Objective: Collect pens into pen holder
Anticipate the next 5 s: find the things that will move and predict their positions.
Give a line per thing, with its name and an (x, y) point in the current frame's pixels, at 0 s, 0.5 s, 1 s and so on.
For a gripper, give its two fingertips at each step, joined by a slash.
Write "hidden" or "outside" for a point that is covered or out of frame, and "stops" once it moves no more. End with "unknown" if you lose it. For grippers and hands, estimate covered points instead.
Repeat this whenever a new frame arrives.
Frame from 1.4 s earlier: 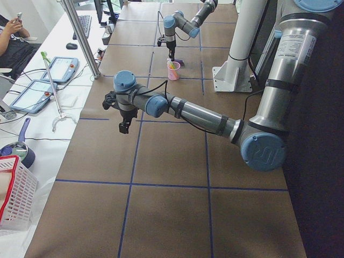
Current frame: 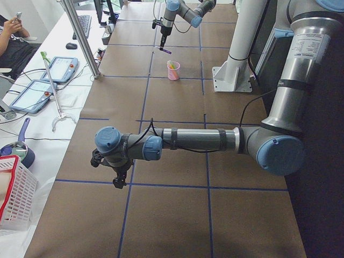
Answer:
purple marker pen: (164, 50) (162, 48) (161, 48) (162, 51) (165, 56) (168, 62) (171, 67) (173, 69) stops
robot's left gripper: (125, 184)/(132, 165) (127, 190)/(134, 171) (131, 194)/(137, 175) (138, 197)/(144, 178) (147, 198)/(152, 179) stops
robot's right gripper: (161, 51)/(162, 50) (159, 50)/(159, 49) (156, 48)/(156, 47) (159, 51)/(159, 50) (162, 55)/(162, 54) (166, 62)/(166, 61) (167, 66)/(167, 64) (168, 64)/(167, 59) (162, 49)/(162, 44) (154, 29)/(154, 24) (150, 11)/(149, 7)

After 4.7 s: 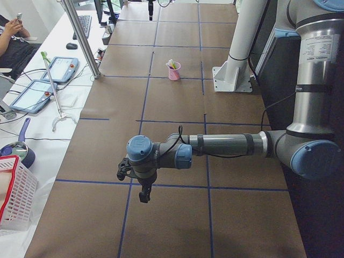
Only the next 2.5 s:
robot's right gripper: (151, 22)/(151, 17) (151, 7)/(149, 3) (161, 2)/outside (171, 2)/outside stops

